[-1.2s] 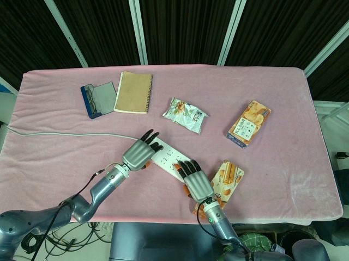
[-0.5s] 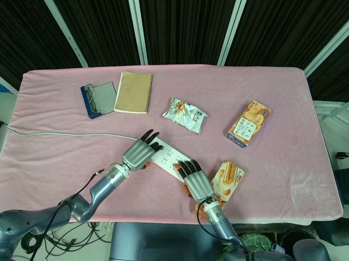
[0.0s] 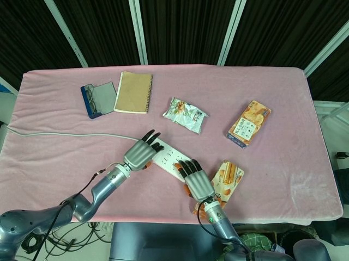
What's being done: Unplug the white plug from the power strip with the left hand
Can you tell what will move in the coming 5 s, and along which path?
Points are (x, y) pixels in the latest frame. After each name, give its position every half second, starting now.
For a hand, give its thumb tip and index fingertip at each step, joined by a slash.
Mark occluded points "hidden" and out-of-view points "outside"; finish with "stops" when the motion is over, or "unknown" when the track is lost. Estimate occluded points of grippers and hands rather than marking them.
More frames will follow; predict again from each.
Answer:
white plug: hidden hidden hidden hidden hidden hidden (155, 154) (155, 152) (153, 150) (151, 149) (149, 147)
left robot hand: (151, 162)/(164, 147) (152, 162)/(165, 148) (152, 162)/(164, 148) (152, 163)/(164, 149) (152, 162)/(164, 149) (152, 162)/(163, 149) (152, 163)/(162, 148) (151, 161)/(162, 146) (149, 159)/(160, 144) (146, 158)/(157, 144) (145, 156)/(156, 141)

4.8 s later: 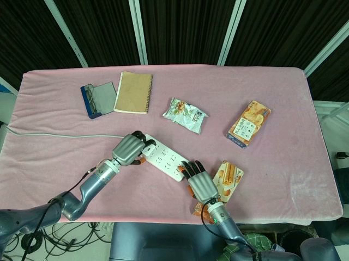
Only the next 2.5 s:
white plug: (148, 150) (149, 143) (109, 154) (97, 161) (100, 167) (104, 172)
left robot hand: (145, 159)/(155, 144) (146, 151)/(156, 136) (105, 163)/(117, 147) (92, 165)/(102, 152) (84, 169)/(98, 150) (59, 179)/(68, 145)
right robot hand: (189, 186)/(178, 166) (188, 186)/(178, 167) (186, 175)/(179, 152) (222, 156)/(217, 130) (250, 155)/(249, 128) (295, 163)/(301, 132)

